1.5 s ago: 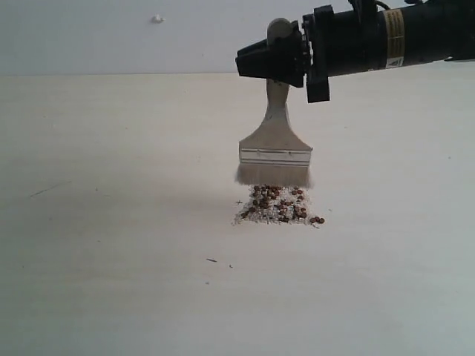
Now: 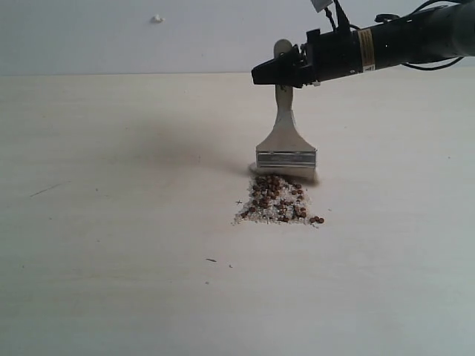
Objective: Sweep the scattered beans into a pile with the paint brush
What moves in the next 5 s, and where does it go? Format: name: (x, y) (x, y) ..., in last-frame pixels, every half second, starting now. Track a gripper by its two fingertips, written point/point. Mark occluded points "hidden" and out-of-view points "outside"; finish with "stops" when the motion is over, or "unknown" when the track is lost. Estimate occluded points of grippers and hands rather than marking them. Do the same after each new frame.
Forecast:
wide wooden paint brush: (285, 133) (285, 124) (286, 115) (301, 105) (353, 108) (383, 138) (374, 157) (354, 162) (338, 162) (353, 147) (289, 163)
robot's right gripper: (253, 77)/(254, 75) (252, 78)/(254, 78) (252, 58)/(253, 58) (264, 7)/(265, 7) (346, 10)/(351, 11) (409, 60)/(417, 60) (396, 92)/(404, 93) (365, 95)/(372, 98) (366, 83)/(373, 85) (373, 54)/(381, 55) (321, 68)/(327, 71)

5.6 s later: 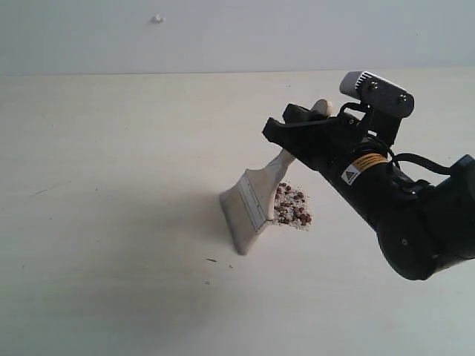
wide wooden paint brush: (260, 193) (272, 162) (287, 141) (314, 166) (342, 190) (362, 210) stops
robot's right gripper: (287, 111)/(293, 113) (292, 103)/(298, 105) (344, 35)/(350, 37) (419, 40)/(427, 38) (347, 96)/(352, 97) (321, 132)/(325, 134) (330, 134)/(335, 136) (349, 123)/(372, 127) outside outside outside

